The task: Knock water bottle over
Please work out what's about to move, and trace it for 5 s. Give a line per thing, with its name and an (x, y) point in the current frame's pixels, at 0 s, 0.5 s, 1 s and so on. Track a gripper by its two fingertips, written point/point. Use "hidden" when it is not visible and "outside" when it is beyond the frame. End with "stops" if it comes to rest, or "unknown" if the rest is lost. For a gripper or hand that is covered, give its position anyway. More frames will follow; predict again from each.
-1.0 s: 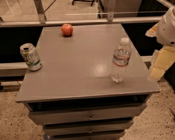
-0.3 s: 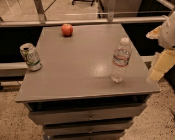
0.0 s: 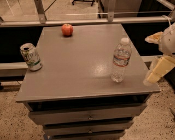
clear plastic water bottle: (121, 61) (121, 61) (121, 61) (117, 59) (107, 54) (101, 53) (100, 55) (99, 57) (101, 57) (104, 56) (107, 54)
robot gripper: (146, 84)/(145, 40) (135, 85)/(138, 44) (124, 84)/(129, 48) (114, 81)/(119, 47) (103, 73)/(108, 42) (96, 67)/(101, 37) (94, 64)/(99, 35) (92, 61)/(97, 33) (92, 58)/(97, 31) (107, 58)/(109, 30) (128, 59)/(126, 29)

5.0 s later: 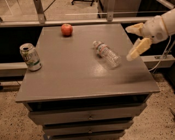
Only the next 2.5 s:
clear plastic water bottle: (107, 54) (114, 52) (119, 49) (117, 50) (116, 50) (115, 50)
robot gripper: (128, 59)/(126, 29) (139, 66)/(134, 36) (143, 74)/(136, 44) (140, 74)/(134, 45) (138, 75)/(132, 46) (136, 75)/(131, 46)

